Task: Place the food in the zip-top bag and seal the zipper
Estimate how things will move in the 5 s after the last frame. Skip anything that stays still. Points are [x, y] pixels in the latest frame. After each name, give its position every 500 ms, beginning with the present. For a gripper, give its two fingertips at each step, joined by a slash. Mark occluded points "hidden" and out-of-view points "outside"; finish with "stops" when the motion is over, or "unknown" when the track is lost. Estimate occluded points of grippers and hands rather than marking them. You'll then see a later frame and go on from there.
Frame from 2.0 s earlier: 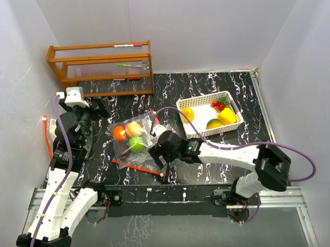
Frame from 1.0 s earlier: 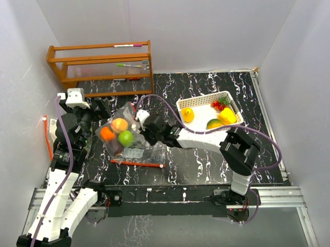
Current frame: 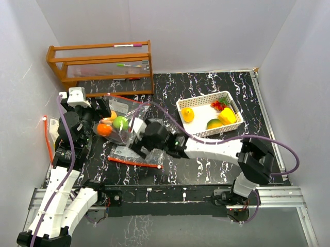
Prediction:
clear zip-top bag with red zipper: [138, 143] [137, 143] [137, 142] [138, 139] [148, 140] [162, 141] [172, 143] [171, 142] [170, 141] [168, 139] [169, 126]
zip bag of orange, peach and green apple: [120, 118] [120, 118] [120, 118] [120, 117] [122, 119] [125, 122] [128, 124] stops
robot's left gripper: [85, 99]/[107, 98] [84, 100]/[106, 98] [83, 101]/[105, 99] [82, 101]/[104, 99] [82, 101]/[104, 100] [85, 102]/[106, 100] [102, 100]/[120, 104] [106, 101]/[123, 106] stops
robot's right gripper: [135, 149]/[144, 132] [143, 171]/[148, 152] [139, 168]/[143, 152] [140, 159]/[141, 157] [152, 160]/[153, 159] [160, 131]/[161, 130] [162, 130]/[171, 123] [161, 152]/[175, 141] [166, 160]/[181, 150] [168, 155]/[175, 151] [171, 154]/[172, 154]

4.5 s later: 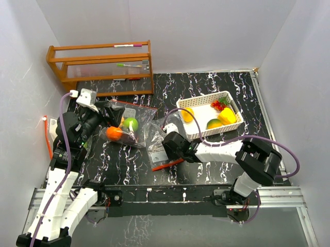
clear zip-top bag with red zipper: [168, 140] [169, 127] [170, 107] [163, 106] [162, 101] [160, 99] [159, 101] [161, 102] [163, 103] [166, 104] [168, 104]
robot's left gripper: [107, 102]/[124, 107] [107, 102]/[124, 107] [120, 103]/[135, 114] [137, 113]/[144, 129] [159, 121]/[163, 131] [165, 114]/[171, 120] [167, 106]/[174, 110] [165, 104]/[168, 105] [162, 105]/[168, 107] [163, 106]/[167, 107] [164, 108]/[169, 109]
robot's right gripper: [168, 155]/[174, 151] [172, 154]/[172, 153] [176, 112]/[176, 112] [175, 102]/[176, 102] [171, 100]/[172, 100] [171, 101]/[172, 101] [169, 103]/[170, 103] [171, 102]/[172, 102] [173, 101]/[174, 101] [174, 101]/[175, 101] [172, 103]/[173, 103]

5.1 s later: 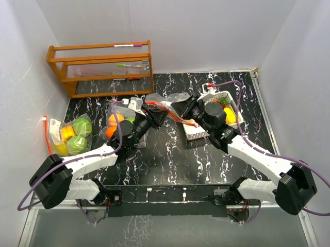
clear zip-top bag with red zipper: [169, 104] [162, 109] [155, 114] [157, 121] [158, 122] [161, 121] [165, 121] stops
robot's left gripper: [166, 108]/[169, 109] [162, 110]/[163, 110] [157, 113]/[158, 114] [159, 121]/[160, 121] [162, 121]/[163, 122] [162, 120]/[163, 120] [153, 128]/[154, 129] [149, 128]/[150, 128] [161, 118]/[174, 122] [164, 124]/[178, 125] [168, 127]/[169, 127]
robot's right gripper: [172, 104]/[172, 104] [180, 101]/[181, 101] [169, 120]/[180, 112] [169, 125]/[178, 115] [164, 128]/[172, 120] [167, 124]/[169, 123] [185, 114]/[186, 114] [186, 118]/[187, 118] [178, 121]/[179, 121] stops

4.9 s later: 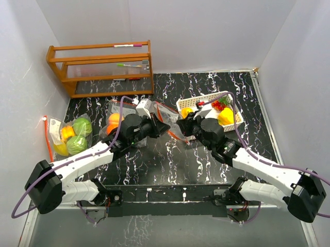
clear zip-top bag with red zipper: [167, 119] [167, 119] [166, 119] [161, 123] [157, 127] stops
yellow lemon: [187, 114] [187, 114] [187, 114] [187, 114] [187, 114] [187, 114] [187, 114] [188, 115] [188, 114] [189, 109] [172, 136]
robot's left gripper: [169, 126]/[170, 126] [157, 122]/[157, 122] [149, 124]/[150, 124] [147, 124]/[148, 124] [147, 125]/[148, 125] [150, 125]/[151, 126] [150, 126]/[151, 126] [150, 126]/[151, 126] [150, 126]/[151, 126] [151, 125]/[151, 126] [154, 128]/[155, 128]
robot's right gripper: [177, 120]/[178, 120] [190, 120]/[191, 120] [188, 124]/[191, 124] [177, 127]/[192, 122] [183, 115]/[201, 114] [188, 110]/[204, 111] [182, 109]/[196, 108] [185, 111]/[195, 111] [188, 111]/[194, 111] [191, 105]/[197, 104] [175, 135]/[177, 131]

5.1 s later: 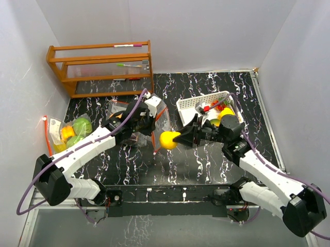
clear zip-top bag with red zipper: [158, 126] [159, 125] [164, 122] [164, 126] [164, 128] stops
yellow lemon: [169, 140] [163, 135] [168, 114] [161, 125] [156, 134] [156, 134] [156, 134] [156, 133] [157, 134] stops
green and orange mango: [214, 125] hidden hidden hidden hidden [214, 125] [214, 125] [212, 124] [207, 120] [194, 123] [178, 132]
robot's left gripper: [154, 127]/[155, 128] [157, 126]/[157, 127] [160, 131]/[161, 132] [162, 130]/[163, 130] [163, 130]/[164, 130] [164, 129]/[165, 129] [164, 129]/[164, 129] [164, 128]/[164, 129] [164, 128]/[165, 129] [168, 131]/[169, 131] [170, 129]/[171, 129]
robot's right gripper: [173, 138]/[175, 133] [165, 132]/[168, 128] [169, 113]/[174, 111] [162, 120]/[177, 114] [191, 116]/[211, 116] [205, 118]/[223, 120] [205, 122]/[222, 124] [207, 123]/[218, 124] [205, 110]/[216, 110] [188, 111]/[196, 109] [172, 125]/[181, 123]

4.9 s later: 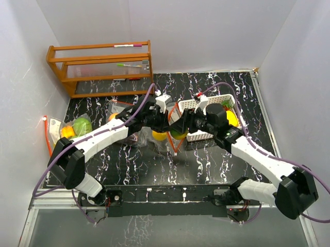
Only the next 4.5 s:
clear zip-top bag with red zipper: [165, 130] [164, 134] [164, 136] [164, 136] [164, 136] [164, 136] [164, 136] [164, 137] [162, 137] [159, 138]
yellow lemon: [160, 134] [160, 139] [158, 143] [158, 142] [158, 142] [158, 142] [158, 142] [157, 143] [156, 142] [154, 142]
green and orange mango: [178, 132] [179, 131] [174, 138] [174, 138] [174, 138] [174, 139] [174, 139] [173, 140] [171, 140] [168, 139]
yellow bell pepper: [229, 119] [229, 119] [229, 119] hidden [227, 120] [227, 120] [225, 117] [202, 107] [190, 114] [179, 120]
robot's right gripper: [172, 125]/[180, 123] [176, 121]/[186, 121] [175, 115]/[191, 115] [210, 108]/[229, 110] [216, 116]/[234, 115] [219, 120]/[236, 119] [218, 117]/[231, 117] [196, 113]/[206, 109] [175, 136]/[180, 129] [171, 130]/[180, 127]

